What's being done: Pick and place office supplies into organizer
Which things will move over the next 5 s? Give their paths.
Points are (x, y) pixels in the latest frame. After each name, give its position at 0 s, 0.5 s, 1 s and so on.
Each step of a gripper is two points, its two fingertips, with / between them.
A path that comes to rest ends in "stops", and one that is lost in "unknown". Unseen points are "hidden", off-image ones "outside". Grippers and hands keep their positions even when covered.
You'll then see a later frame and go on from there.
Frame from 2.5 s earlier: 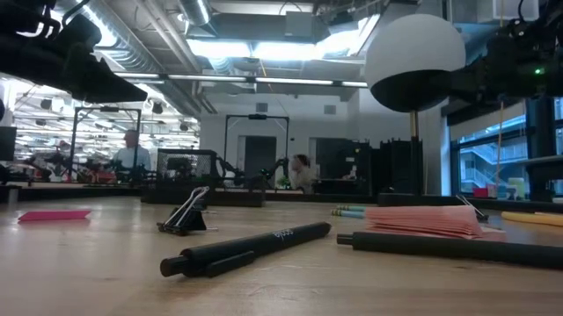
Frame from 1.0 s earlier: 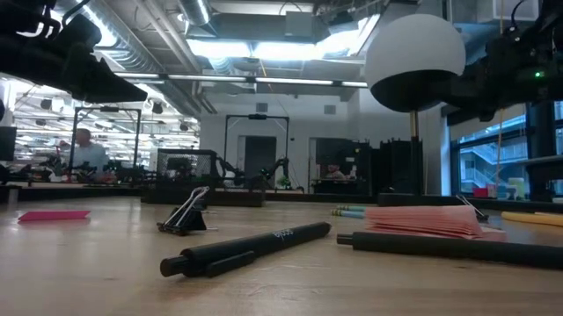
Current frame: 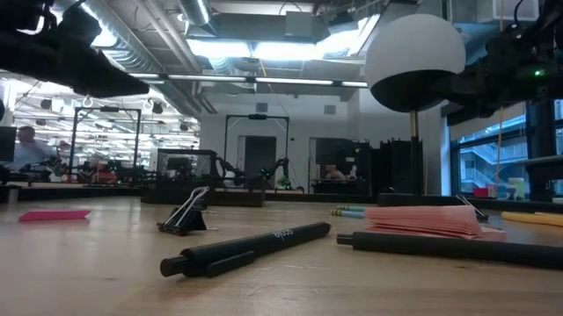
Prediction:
pink eraser: (55, 215) (55, 215) (55, 215) (55, 215) (55, 215) (34, 216) (33, 216) (34, 216) (34, 216) (36, 215) (39, 214)
robot's left gripper: (150, 92)/(149, 89) (169, 78)/(160, 70) (180, 100)/(166, 92) (133, 167)/(112, 162) (89, 204)/(63, 198) (78, 229)/(51, 229) (52, 230)/(15, 231) (57, 229)/(22, 233) (64, 227)/(31, 233) (62, 226)/(31, 233) (53, 228)/(27, 233)

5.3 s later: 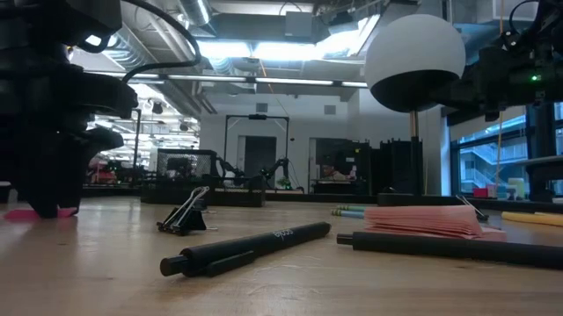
pink eraser: (41, 213) (56, 210) (135, 180) (164, 168) (178, 162) (175, 170) (175, 170) (175, 170) (175, 170) (175, 170) (174, 176)
robot's left gripper: (51, 228)/(31, 232) (71, 219)/(54, 222) (161, 172)/(156, 176) (187, 161)/(184, 166) (189, 160)/(185, 165) (185, 169)/(181, 174) (187, 168)/(182, 174) (187, 171)/(182, 176) (186, 168)/(182, 174) (186, 168)/(182, 174) (183, 179)/(178, 185)

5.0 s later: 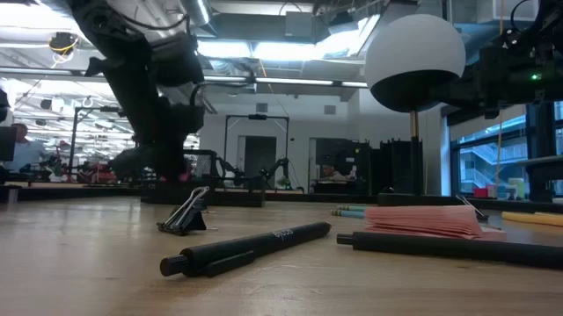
pink eraser: (174, 176) (176, 189) (177, 188) hidden hidden hidden hidden hidden hidden hidden hidden
robot's left gripper: (183, 179)/(178, 185) (186, 188)/(182, 194) (193, 184)/(189, 190) (190, 175)/(183, 186) (212, 140)/(206, 144) (213, 166)/(206, 176) (206, 195)/(200, 207) (205, 199)/(201, 210) (205, 200)/(202, 208) (208, 199)/(205, 206) (216, 171)/(215, 174)

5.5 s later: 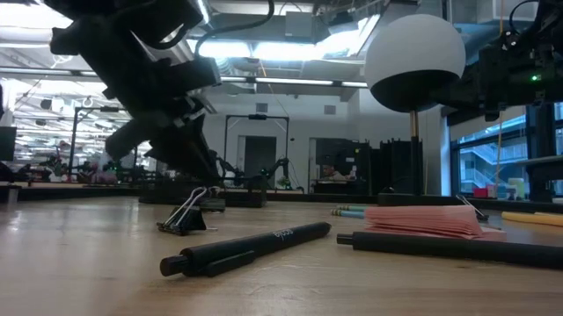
black binder clip: (211, 201) (211, 201) (211, 201) (206, 194) (192, 175) (180, 160) (178, 163) (177, 165) (173, 174) (169, 183) hidden
robot's left gripper: (216, 174)/(212, 179) (220, 177)/(216, 185) (221, 191)/(219, 197) (221, 192)/(221, 193) (208, 147)/(208, 147) (182, 158)/(182, 158) (173, 167)/(173, 167) (176, 166)/(176, 166) (171, 180)/(171, 180) (170, 181)/(170, 185) (202, 157)/(201, 162)

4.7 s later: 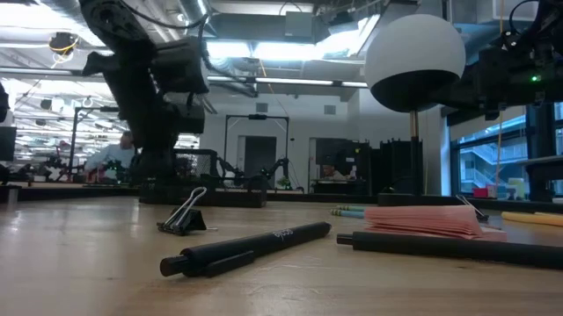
black binder clip: (183, 216) (183, 216) (183, 216) (183, 216) (183, 216) (183, 216) (183, 216) (181, 215) (181, 193) (187, 170) (191, 158)
robot's left gripper: (176, 176)/(175, 182) (218, 154)/(216, 157) (218, 103)/(206, 91) (215, 158)/(201, 145) (219, 171)/(193, 152) (213, 188)/(190, 175) (203, 214)/(181, 201) (198, 209)/(190, 204) (190, 190)/(190, 190) (207, 135)/(207, 135) (199, 154)/(199, 154)

